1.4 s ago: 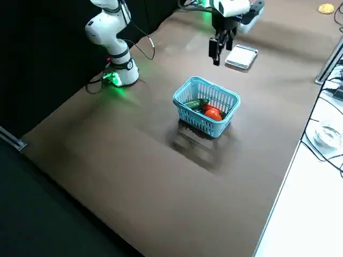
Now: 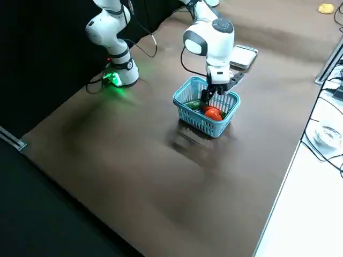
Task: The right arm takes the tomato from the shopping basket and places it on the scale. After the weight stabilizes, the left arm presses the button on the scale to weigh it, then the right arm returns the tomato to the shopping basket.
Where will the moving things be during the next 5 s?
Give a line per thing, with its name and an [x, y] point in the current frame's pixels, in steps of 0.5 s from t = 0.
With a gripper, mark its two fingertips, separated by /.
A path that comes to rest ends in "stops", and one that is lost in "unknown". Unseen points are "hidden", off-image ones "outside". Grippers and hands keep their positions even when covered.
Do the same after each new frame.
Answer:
red tomato: [213, 116] [213, 116] [214, 116] [214, 114] [223, 94] [231, 75] [237, 59] [239, 56] [241, 54] stops
robot's left gripper: outside outside outside outside outside outside outside outside outside [269, 2]/[269, 2] [265, 12]/[265, 12]
robot's right gripper: [207, 105]/[218, 94] [206, 113]/[218, 104] [203, 118]/[216, 111] [206, 118]/[215, 112] [210, 107]/[220, 100] [221, 79]/[229, 71] [233, 60]/[236, 50] [237, 60]/[238, 49] [239, 58]/[240, 47] [237, 58]/[238, 48] [236, 59]/[237, 49]

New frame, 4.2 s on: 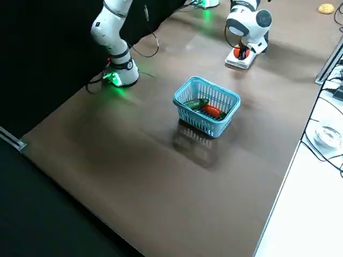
robot's left gripper: outside [267, 6]/[267, 6] [262, 16]/[262, 16] [257, 21]/[258, 21] [250, 31]/[250, 31] [245, 37]/[245, 37] [244, 41]/[244, 41] [244, 43]/[244, 43] [244, 44]/[244, 44] stops
robot's right gripper: [239, 58]/[239, 47] [237, 59]/[238, 48] [236, 58]/[237, 48] [237, 58]/[238, 47] [238, 59]/[239, 45] [239, 60]/[241, 45] [247, 63]/[248, 48] [263, 64]/[264, 48] [249, 58]/[253, 42] [212, 49]/[220, 36] [202, 44]/[212, 33]

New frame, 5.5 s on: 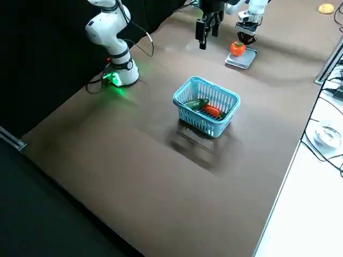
robot's left gripper: [244, 46]/[244, 46] [244, 46]/[244, 46] [244, 46]/[244, 46] [244, 46]/[244, 46] [245, 46]/[245, 46] [260, 30]/[261, 30] [282, 2]/[287, 2] outside outside outside outside
robot's right gripper: [203, 48]/[214, 36] [204, 48]/[215, 36] [204, 48]/[215, 36] [204, 48]/[215, 36] [204, 48]/[214, 36] [203, 49]/[214, 37] [207, 45]/[217, 33] [230, 36]/[238, 17] [237, 51]/[243, 34] [235, 57]/[240, 41] [234, 57]/[239, 42]

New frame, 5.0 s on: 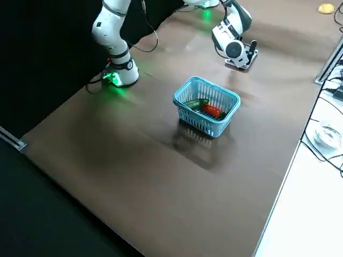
red tomato: hidden hidden [237, 49] hidden hidden hidden hidden hidden [234, 73] [226, 83] [218, 93]
robot's right gripper: [234, 57]/[239, 42] [233, 57]/[238, 42] [233, 58]/[238, 43] [233, 58]/[238, 43] [234, 55]/[237, 44] [236, 55]/[240, 44] [244, 51]/[248, 39] [239, 64]/[241, 53] [226, 78]/[231, 68] [218, 86]/[223, 77] [212, 95]/[221, 89]

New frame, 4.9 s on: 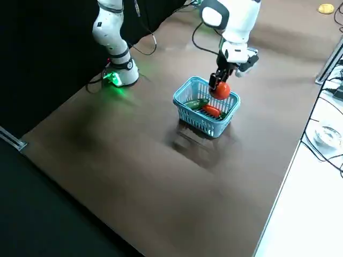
red tomato: [220, 90] [214, 100] [210, 105] [209, 106] [210, 108] [211, 112] [213, 116] [214, 116] stops
robot's right gripper: [213, 92]/[221, 85] [207, 103]/[217, 98] [202, 105]/[212, 101] [202, 105]/[211, 101] [202, 106]/[211, 101] [202, 106]/[211, 101] [201, 106]/[212, 100] [208, 90]/[219, 81] [213, 64]/[226, 51] [204, 48]/[214, 34] [204, 36]/[213, 22]

